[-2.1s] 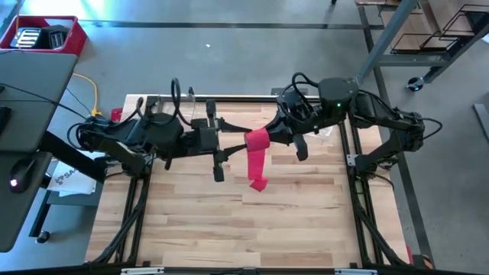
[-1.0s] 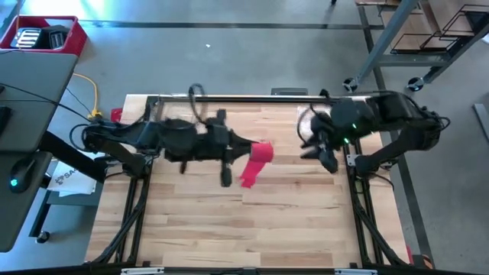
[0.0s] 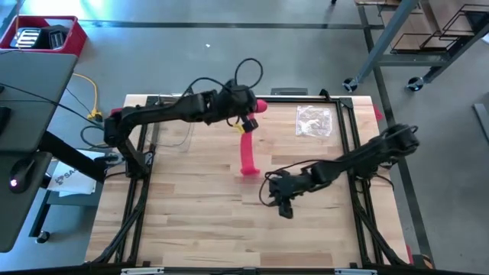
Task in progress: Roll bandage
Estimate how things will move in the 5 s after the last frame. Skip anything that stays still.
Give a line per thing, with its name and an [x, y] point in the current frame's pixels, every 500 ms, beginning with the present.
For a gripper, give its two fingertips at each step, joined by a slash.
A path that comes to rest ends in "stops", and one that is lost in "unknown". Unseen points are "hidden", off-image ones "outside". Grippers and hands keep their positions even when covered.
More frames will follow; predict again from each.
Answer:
pink bandage roll: [249, 134] [246, 133] [246, 132] [244, 136] [241, 142] [250, 159] [242, 146] [241, 109] [246, 103] [247, 115] [249, 125]
robot's left gripper: [255, 102]/[255, 103] [255, 104]/[255, 105] [252, 103]/[253, 103] [251, 104]/[251, 105] [238, 98]/[238, 98] [229, 114]/[230, 115] [229, 114]/[230, 114] [245, 90]/[246, 91] [227, 67]/[227, 67] [233, 82]/[233, 84] [249, 110]/[249, 111]
robot's right gripper: [269, 203]/[269, 196] [255, 180]/[257, 174] [249, 158]/[251, 154] [250, 161]/[251, 161] [258, 175]/[258, 175] [282, 209]/[282, 209] [303, 248]/[303, 248] [305, 217]/[305, 217] [284, 159]/[284, 156] [271, 138]/[272, 128] [257, 157]/[257, 147]

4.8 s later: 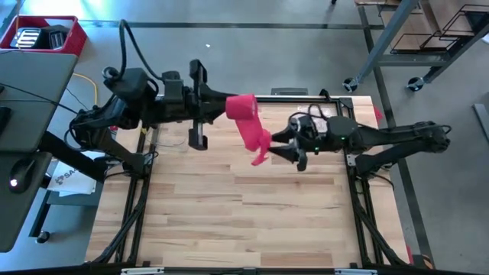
pink bandage roll: [248, 122] [252, 130] [256, 138] [258, 141] [252, 133] [235, 122] [233, 127] [228, 121] [268, 117] [310, 107] [312, 107]
robot's left gripper: [240, 99]/[241, 100] [254, 114]/[254, 116] [254, 112]/[254, 113] [254, 108]/[254, 110] [249, 100]/[249, 101] [215, 77]/[215, 78] [219, 89]/[220, 90] [205, 64]/[205, 65] [209, 75]/[209, 76] [246, 124]/[246, 125] [252, 136]/[252, 136]
robot's right gripper: [267, 149]/[265, 139] [251, 167]/[251, 158] [249, 177]/[247, 168] [245, 191]/[240, 184] [236, 177]/[236, 177] [249, 190]/[249, 190] [252, 191]/[252, 191] [264, 179]/[264, 179] [342, 130]/[342, 130] [371, 88]/[371, 88] [378, 54]/[378, 54]

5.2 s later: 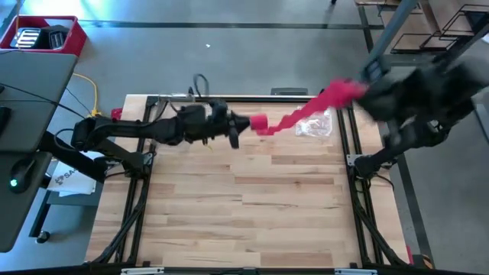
pink bandage roll: [304, 112] [257, 114] [239, 103] [228, 106] [215, 114] [210, 106] [217, 102] [223, 99] [241, 122] [286, 118] [349, 84]
robot's left gripper: [256, 117]/[256, 117] [228, 62]/[228, 63] [187, 30]/[187, 31] [187, 46]/[187, 46] [157, 65]/[155, 66] [137, 32]/[136, 32] [168, 32]/[168, 33] [157, 23]/[158, 23] [190, 53]/[191, 54] [211, 81]/[212, 82] [251, 114]/[252, 114]
robot's right gripper: [340, 104]/[340, 104] [283, 190]/[283, 190] [297, 214]/[297, 214] [306, 208]/[306, 208] [327, 201]/[327, 201] [326, 210]/[326, 210] [327, 219]/[327, 219] [332, 226]/[332, 226] [316, 223]/[316, 223] [330, 155]/[330, 155] [437, 45]/[437, 45]

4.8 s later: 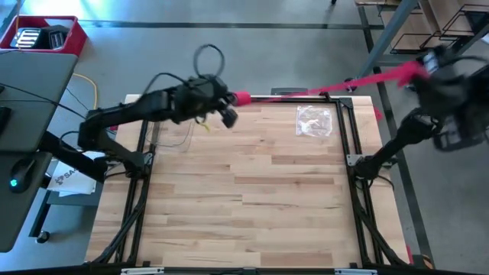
pink bandage roll: [336, 86] [368, 81] [358, 95] [340, 115] [285, 121] [247, 130] [246, 147] [241, 148] [234, 136] [237, 132] [240, 137]
robot's left gripper: [236, 95]/[237, 95] [269, 147]/[269, 148] [281, 172]/[281, 173] [283, 169]/[283, 170] [230, 75]/[231, 75] [183, 51]/[183, 52] [197, 86]/[197, 87] [219, 116]/[219, 117] [224, 110]/[224, 112] [232, 111]/[232, 112] [234, 111]/[234, 112]
robot's right gripper: [414, 77]/[414, 77] [456, 10]/[456, 10] [426, 5]/[426, 5] [400, 41]/[400, 41] [322, 189]/[322, 189] [331, 251]/[331, 251] [315, 241]/[315, 240] [311, 219]/[310, 212] [300, 149]/[299, 138] [259, 127]/[258, 111] [229, 135]/[230, 122]

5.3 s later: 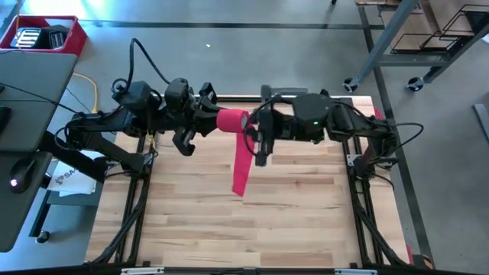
pink bandage roll: [240, 141] [240, 126] [241, 121] [243, 131] [256, 130] [269, 129] [278, 125] [281, 115] [280, 119] [278, 135] [272, 152]
robot's left gripper: [235, 114]/[234, 115] [227, 108]/[226, 109] [232, 85]/[233, 86] [234, 101]/[235, 102] [244, 120]/[244, 121] [268, 153]/[268, 154] [254, 125]/[254, 126] [254, 123]/[254, 124] [270, 146]/[270, 146] [269, 164]/[269, 165] [268, 174]/[268, 175]
robot's right gripper: [228, 125]/[228, 125] [231, 128]/[231, 128] [228, 160]/[228, 160] [226, 155]/[226, 155] [250, 117]/[250, 117] [256, 94]/[256, 94] [279, 125]/[279, 125] [278, 90]/[278, 90] [274, 73]/[274, 73] [271, 83]/[271, 83] [257, 110]/[259, 107]

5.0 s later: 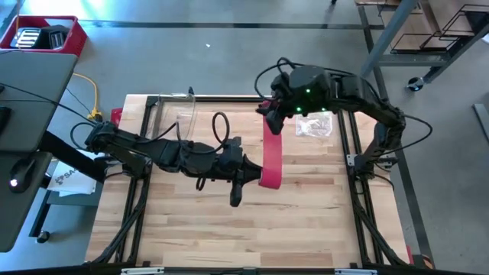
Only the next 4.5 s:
pink bandage roll: [272, 152] [275, 157] [276, 159] [276, 155] [280, 154] [282, 159] [280, 161] [280, 159] [279, 158] [273, 186]
robot's left gripper: [268, 174]/[268, 175] [267, 177]/[267, 178] [267, 176]/[267, 177] [266, 172]/[266, 173] [275, 183]/[275, 184] [276, 184]/[276, 185] [277, 183]/[277, 184] [277, 181]/[277, 182] stops
robot's right gripper: [257, 110]/[259, 107] [273, 122]/[278, 115] [275, 130]/[281, 121] [263, 125]/[268, 115] [275, 115]/[280, 105] [275, 121]/[280, 111] [271, 132]/[270, 121] [273, 126]/[276, 116] [270, 128]/[273, 118] [277, 134]/[277, 126]

